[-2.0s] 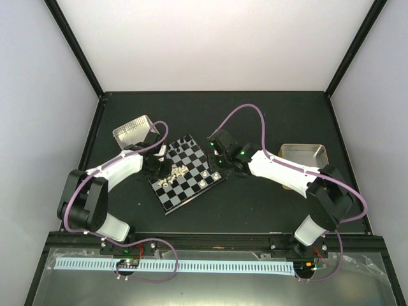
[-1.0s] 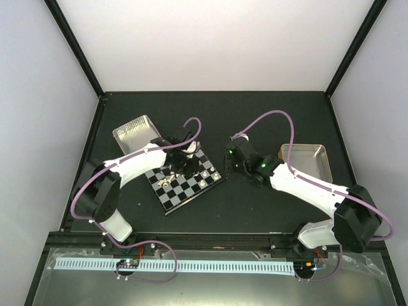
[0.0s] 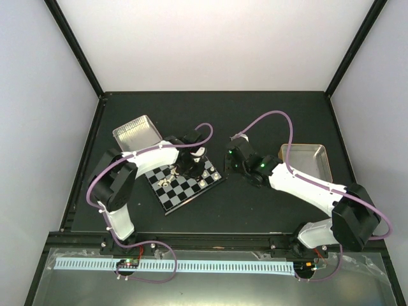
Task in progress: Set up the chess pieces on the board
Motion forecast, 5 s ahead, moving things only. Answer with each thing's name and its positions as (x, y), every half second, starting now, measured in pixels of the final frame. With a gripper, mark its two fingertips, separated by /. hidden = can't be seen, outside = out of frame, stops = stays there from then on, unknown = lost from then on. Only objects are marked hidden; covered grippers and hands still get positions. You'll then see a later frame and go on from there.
tall white chess piece: (173, 177) (173, 177) (173, 177) (173, 177) (173, 177) (173, 177) (173, 177) hidden (187, 135) (186, 135) (186, 143)
left gripper: (199, 177)/(196, 179) (199, 175)/(194, 179) (187, 173)/(182, 177) (178, 173)/(172, 176) (177, 174)/(171, 177) (176, 175)/(171, 178) (176, 175)/(172, 178) (177, 172)/(174, 175) (183, 151)/(182, 155) (186, 137)/(186, 140) (186, 144)/(187, 147)
right gripper: (226, 173)/(227, 164) (227, 174)/(228, 165) (227, 175)/(229, 166) (228, 175)/(229, 166) (228, 175)/(229, 166) (227, 175)/(229, 166) (227, 175)/(228, 166) (220, 170)/(221, 161) (206, 153)/(205, 146) (188, 138)/(188, 133) (182, 141)/(181, 138)

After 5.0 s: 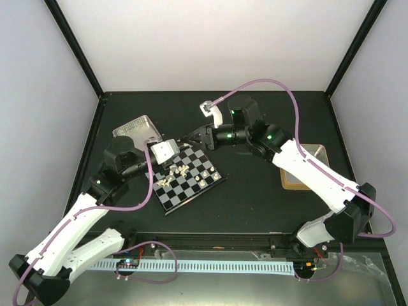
tall white chess piece: (186, 144) hidden (189, 142) (192, 157) hidden hidden hidden hidden (196, 187) stops
left gripper: (186, 145)/(187, 148) (186, 144)/(187, 148) (179, 142)/(182, 149) (162, 140)/(162, 158) (154, 142)/(154, 164) (153, 142)/(152, 165) (154, 143)/(153, 166) (155, 143)/(154, 166) (148, 139)/(149, 163) stops
right gripper: (182, 142)/(181, 138) (184, 142)/(184, 138) (190, 142)/(190, 138) (192, 162)/(193, 157) (191, 181)/(193, 177) (192, 188)/(195, 184) (194, 189)/(197, 185) (194, 189)/(198, 185) (181, 182)/(186, 177) (179, 179)/(184, 174) (180, 177)/(184, 173)

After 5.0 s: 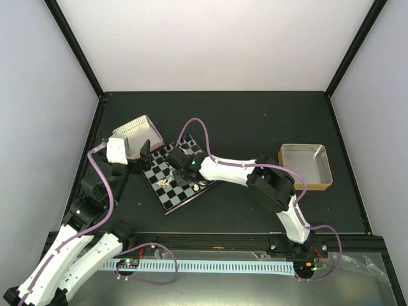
left gripper: (149, 140)/(150, 163) (152, 141)/(152, 164) (157, 144)/(157, 166) (181, 152)/(178, 166) (195, 158)/(192, 165) (195, 161)/(194, 165) (193, 161)/(191, 165) (192, 163)/(191, 168) (204, 176)/(201, 180) (209, 178)/(206, 181) (211, 178)/(208, 182)
right gripper: (180, 177)/(184, 173) (179, 176)/(182, 172) (178, 174)/(181, 170) (187, 171)/(189, 167) (194, 167)/(196, 164) (195, 168)/(199, 163) (195, 172)/(206, 161) (220, 170)/(222, 156) (236, 173)/(237, 159) (238, 174)/(239, 159) (237, 175)/(240, 160)

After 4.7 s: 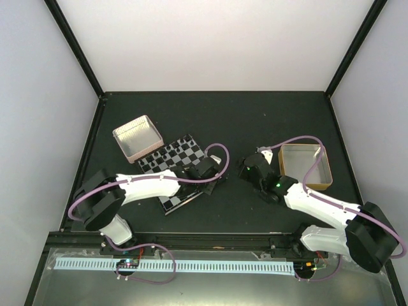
white pawn: hidden hidden hidden hidden hidden hidden (185, 168) hidden hidden (188, 177) (184, 185)
left gripper: (211, 178)/(208, 182) (211, 178)/(208, 182) (211, 178)/(208, 182) (212, 178)/(207, 182) (210, 173)/(206, 179) (195, 165)/(191, 173) (168, 165)/(166, 176) (159, 167)/(156, 178) stops
right gripper: (238, 175)/(240, 159) (237, 175)/(240, 160) (236, 175)/(239, 160) (236, 175)/(239, 160) (234, 174)/(237, 159) (219, 169)/(223, 156) (195, 164)/(198, 157) (181, 170)/(186, 167) stops

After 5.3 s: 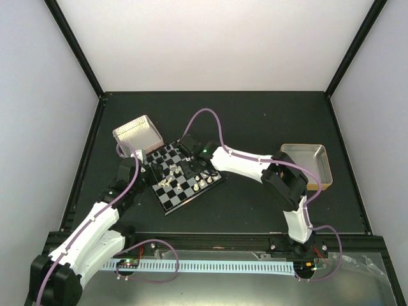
white pawn: (178, 187) (170, 185) stops
white pawn: (180, 169) hidden hidden hidden hidden (191, 182) (191, 182) (191, 182) (191, 182) (191, 182) hidden
right gripper: (187, 175)/(190, 171) (189, 182)/(192, 178) (189, 183)/(193, 180) (189, 183)/(193, 180) (185, 180)/(190, 176) (177, 173)/(182, 169) (175, 172)/(179, 169) (176, 172)/(180, 169) (178, 174)/(181, 171) (180, 181)/(183, 177) (181, 188)/(184, 185)

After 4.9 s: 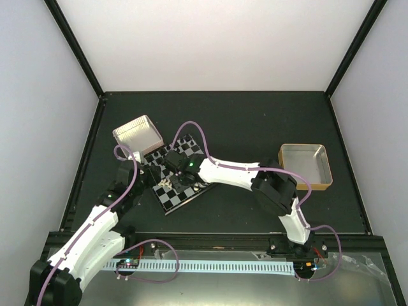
white pawn: (170, 185) (170, 185) (170, 185) (171, 185) (176, 185) (177, 185) stops
slender white chess piece: (163, 182) (163, 182) (163, 182) hidden hidden hidden hidden (179, 167) (183, 162) (182, 163) (192, 160)
left gripper: (160, 168)/(157, 180) (160, 168)/(157, 180) (163, 170)/(159, 181) (169, 175)/(165, 183) (168, 180)/(165, 184) (170, 177)/(168, 181) (173, 174)/(172, 178) (179, 169)/(178, 173) (183, 165)/(182, 168) (182, 165)/(182, 169) (175, 163)/(176, 172)
right gripper: (180, 188)/(184, 185) (181, 188)/(185, 185) (184, 186)/(188, 182) (196, 180)/(199, 175) (201, 180)/(204, 174) (200, 176)/(202, 169) (199, 173)/(200, 165) (193, 166)/(193, 158) (184, 161)/(184, 155) (182, 161)/(181, 157) (191, 158)/(191, 155)

